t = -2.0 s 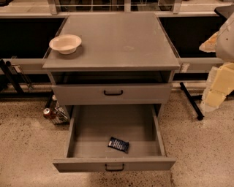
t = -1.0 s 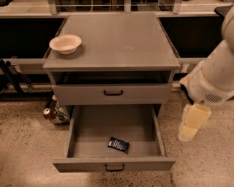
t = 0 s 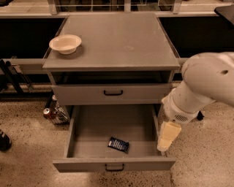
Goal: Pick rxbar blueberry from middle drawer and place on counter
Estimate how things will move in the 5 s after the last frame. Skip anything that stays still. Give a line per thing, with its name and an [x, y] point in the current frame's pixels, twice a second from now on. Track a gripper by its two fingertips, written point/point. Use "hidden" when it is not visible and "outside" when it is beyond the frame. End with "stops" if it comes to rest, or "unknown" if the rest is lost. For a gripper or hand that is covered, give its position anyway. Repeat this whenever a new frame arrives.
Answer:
robot gripper with yellowish fingers: [161, 150]/[162, 100] [144, 153]/[147, 110] [134, 155]/[139, 115] [126, 156]/[132, 119] [124, 155]/[129, 119] [122, 151]/[128, 118] [119, 148]/[126, 117] [119, 151]/[124, 123] [119, 154]/[124, 127] [117, 155]/[122, 128] [117, 154]/[121, 131]

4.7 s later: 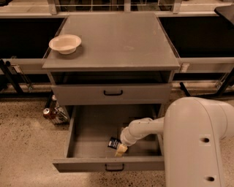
dark blue rxbar blueberry snack bar: [118, 145] [119, 144] [119, 143] [119, 143] [120, 141] [121, 137] [122, 136] [121, 133] [118, 125] [115, 118] [115, 112]
robot gripper with yellowish fingers: [117, 156]/[122, 129] [117, 152]/[121, 131] [117, 149]/[120, 134] [117, 148]/[119, 136] [117, 146]/[120, 135] [119, 141]/[121, 131] [119, 140]/[121, 129] [118, 138]/[119, 126] [115, 131]/[115, 118] [112, 125]/[111, 111] [111, 119]/[110, 105]

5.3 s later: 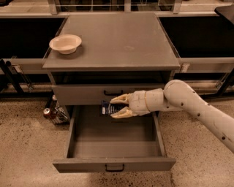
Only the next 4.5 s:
dark blue rxbar blueberry snack bar: [115, 109] [119, 91] [122, 72] [122, 63] [121, 53] [121, 45] [122, 42] [124, 44] [124, 47] [125, 51]
robot gripper with yellowish fingers: [112, 116]/[110, 102] [114, 98]/[114, 83] [117, 80]/[118, 64] [116, 69]/[120, 54] [116, 58]/[121, 44] [116, 49]/[122, 36] [117, 45]/[124, 35] [119, 45]/[126, 36] [118, 49]/[132, 33] [117, 53]/[141, 28]

